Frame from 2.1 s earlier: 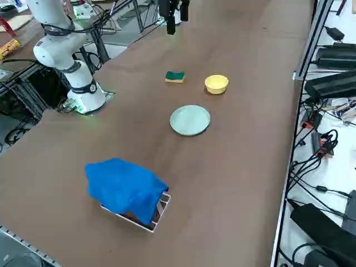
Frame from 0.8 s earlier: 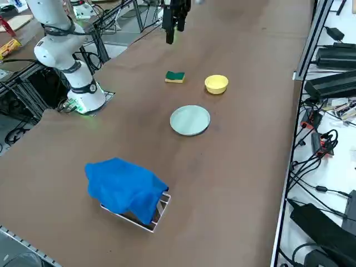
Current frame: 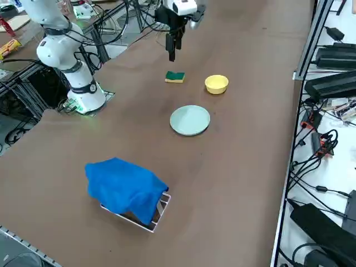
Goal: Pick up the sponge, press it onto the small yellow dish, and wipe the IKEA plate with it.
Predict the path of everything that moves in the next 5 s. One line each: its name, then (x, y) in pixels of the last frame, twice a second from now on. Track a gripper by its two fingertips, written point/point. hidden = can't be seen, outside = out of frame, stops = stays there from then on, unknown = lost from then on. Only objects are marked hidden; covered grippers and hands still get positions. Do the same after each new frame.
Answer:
gripper: (172, 61)/(179, 49) (177, 65)/(183, 55) (179, 65)/(185, 55) (179, 70)/(185, 61) (177, 78)/(182, 70) (174, 79)/(179, 70) (172, 81)/(176, 73) (171, 82)/(176, 74) (172, 82)/(176, 74) (173, 82)/(175, 77) (175, 79)/(176, 77)

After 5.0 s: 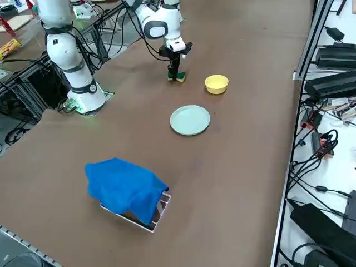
green and yellow sponge: (177, 77) (178, 71) (188, 62) (198, 59) (206, 62) (209, 69) (213, 76) (213, 81) stops
gripper: (175, 79)/(176, 77) (176, 73)/(177, 71) (185, 63)/(187, 61) (196, 60)/(198, 58) (205, 65)/(206, 63) (213, 72)/(214, 70) (211, 78)/(212, 76) (210, 84)/(211, 82) (209, 85)/(210, 83) stops

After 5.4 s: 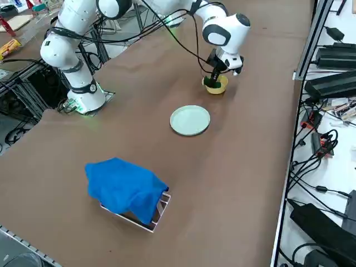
green and yellow sponge: (212, 83) (212, 83) (212, 83) (212, 83) (212, 83) (216, 82) (213, 82) (210, 82) (207, 82) (197, 94) (189, 105)
gripper: (209, 87)/(210, 84) (209, 87)/(210, 85) (209, 87)/(210, 85) (209, 87)/(210, 85) (209, 87)/(210, 85) (213, 84)/(214, 82) (220, 74)/(220, 71) (218, 69)/(219, 67) (205, 87)/(206, 84) (193, 101)/(194, 98) (185, 107)/(187, 104)

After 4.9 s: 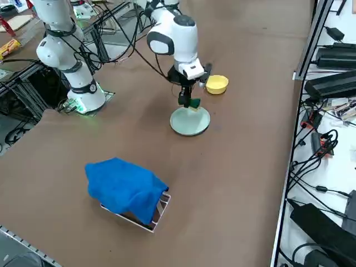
green and yellow sponge: (189, 103) (188, 108) (187, 111) (187, 112) (185, 114) (183, 119) (186, 122) (191, 125) (193, 120) (196, 116) (198, 112)
gripper: (186, 106)/(188, 103) (185, 110)/(186, 107) (185, 113)/(186, 110) (184, 114)/(185, 111) (183, 117)/(184, 114) (180, 122)/(181, 119) (181, 126)/(182, 122) (189, 128)/(190, 125) (196, 122)/(196, 119) (198, 115)/(198, 112) (196, 113)/(197, 111)

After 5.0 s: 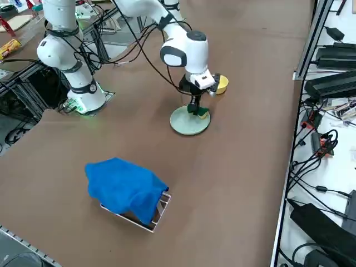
green and yellow sponge: (198, 112) (194, 109) (188, 115) (182, 121) (183, 123) (192, 121) (198, 118) (195, 116) (192, 118) (188, 121) (185, 125)
gripper: (196, 113)/(197, 111) (191, 111)/(192, 108) (182, 115)/(183, 112) (177, 124)/(178, 121) (181, 130)/(182, 126) (193, 128)/(193, 125) (197, 121)/(197, 118) (194, 119)/(195, 116) (186, 120)/(187, 116) (180, 125)/(181, 122) (183, 128)/(184, 125)

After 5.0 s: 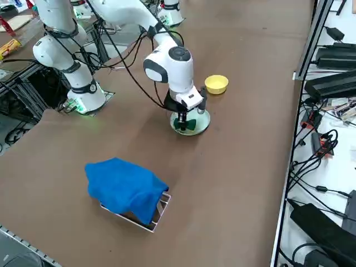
green and yellow sponge: (185, 125) (189, 124) (190, 116) (188, 102) (185, 87) (182, 75) (181, 70) (181, 75) (178, 76) (175, 77) (172, 77)
gripper: (183, 128)/(184, 125) (188, 128)/(188, 125) (192, 124)/(193, 121) (190, 108)/(191, 105) (183, 91)/(184, 88) (179, 76)/(181, 74) (180, 72)/(181, 70) (178, 77)/(180, 75) (173, 79)/(174, 77) (171, 79)/(172, 77) (169, 81)/(173, 76)

